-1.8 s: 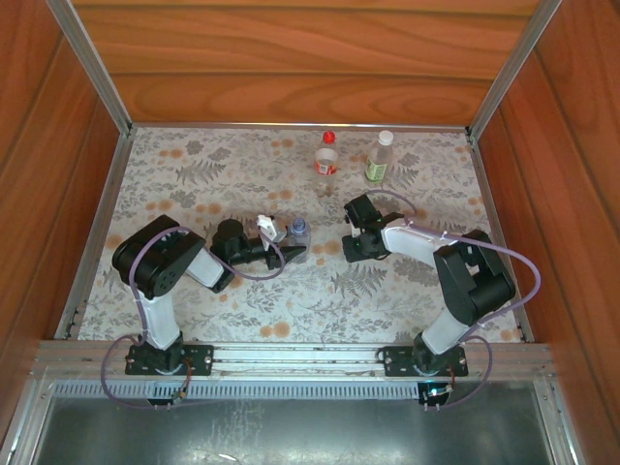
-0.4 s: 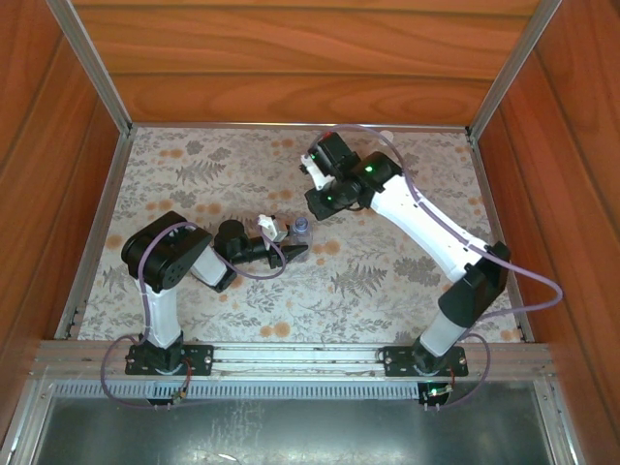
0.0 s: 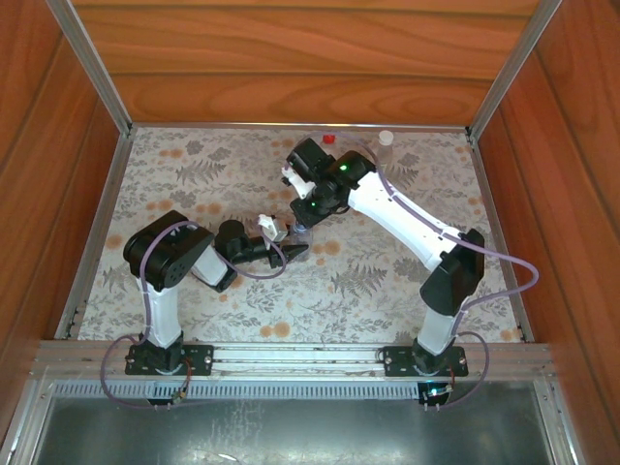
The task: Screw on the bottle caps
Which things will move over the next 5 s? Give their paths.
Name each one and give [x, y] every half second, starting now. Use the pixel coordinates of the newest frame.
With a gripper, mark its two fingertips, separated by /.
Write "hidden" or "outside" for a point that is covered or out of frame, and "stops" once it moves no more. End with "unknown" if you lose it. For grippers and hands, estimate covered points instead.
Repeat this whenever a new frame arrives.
robot's right gripper: [300, 220]/[311, 214] [298, 223]/[308, 216] [295, 225]/[306, 218] [296, 225]/[305, 218] [294, 228]/[308, 218] [292, 223]/[316, 207] [296, 215]/[319, 202] [304, 207]/[319, 201] [303, 214]/[312, 210] [303, 218]/[310, 215] [298, 214]/[305, 212]

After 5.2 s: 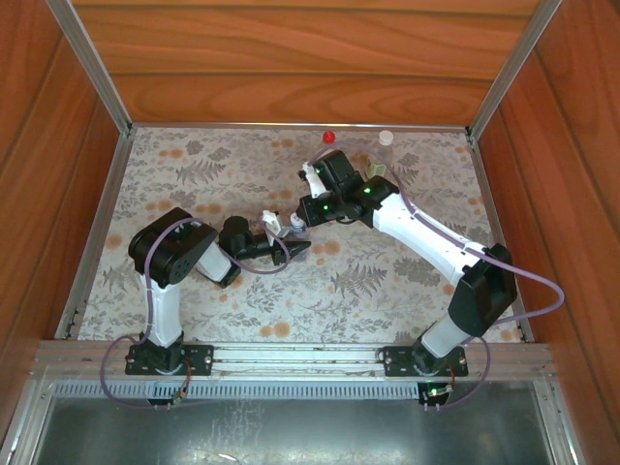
clear plastic bottle: [299, 238] [299, 240] [299, 242] [300, 245] [299, 243] [300, 246] [301, 248] [301, 251] [301, 247] [301, 242] [303, 248]
white bottle cap: [296, 219] [297, 220] [298, 222] [299, 227] [297, 224] [299, 225] [301, 227] [302, 229] [302, 229] hidden [307, 232]
robot's left gripper: [306, 229]/[311, 244] [307, 231]/[311, 244] [308, 234]/[312, 248] [308, 235]/[311, 249] [308, 235]/[311, 249] [309, 240]/[311, 254] [309, 242]/[311, 256] [309, 243]/[310, 257] [307, 236]/[310, 249] [310, 232]/[314, 243] [312, 240]/[314, 252]
robot's right gripper: [298, 214]/[304, 213] [301, 228]/[307, 227] [297, 213]/[305, 210] [298, 220]/[301, 219] [301, 228]/[311, 225] [295, 230]/[304, 212] [297, 237]/[301, 225] [293, 234]/[297, 225] [296, 228]/[302, 221] [301, 220]/[312, 218] [290, 219]/[305, 205]

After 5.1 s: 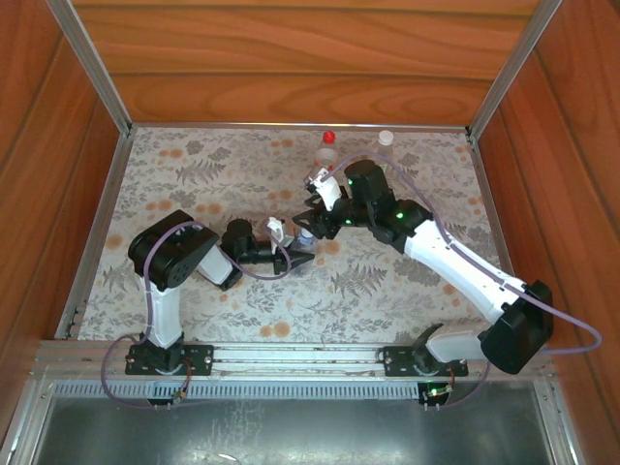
clear plastic bottle: [303, 251] [304, 259] [303, 252] [302, 245] [301, 240] [305, 248] [310, 262] [308, 245] [321, 229] [359, 208] [364, 203]
white bottle cap: [307, 232] [311, 239] hidden hidden hidden [310, 230] [312, 237] [310, 223] [321, 210] hidden hidden
robot's left gripper: [313, 245]/[314, 257] [314, 252]/[314, 264] [313, 249]/[313, 261] [308, 230]/[314, 241] [305, 225]/[314, 235] [313, 240]/[316, 253] [320, 255]/[318, 268] [314, 232]/[318, 244] [303, 218]/[318, 243] [291, 228]/[308, 257] [286, 226]/[305, 254]
robot's right gripper: [293, 221]/[305, 205] [298, 241]/[303, 226] [301, 236]/[304, 228] [298, 221]/[306, 216] [309, 218]/[323, 215] [310, 220]/[324, 205] [304, 245]/[308, 235] [300, 226]/[306, 218] [309, 214]/[318, 209] [362, 183]/[372, 181] [360, 184]/[370, 181]

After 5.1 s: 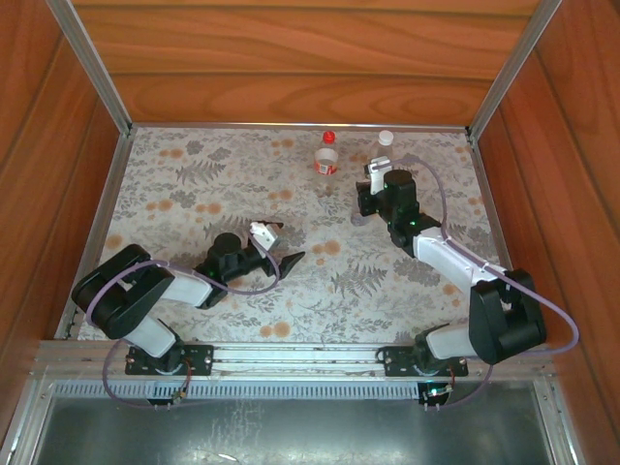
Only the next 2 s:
robot's left gripper: [283, 225]/[303, 252] [238, 197]/[269, 216] [182, 200]/[219, 207] [160, 214]/[195, 215] [159, 206]/[193, 204]
robot's right gripper: [358, 185]/[372, 181] [370, 183]/[405, 177] [396, 198]/[431, 199] [397, 213]/[429, 216] [401, 201]/[433, 205]

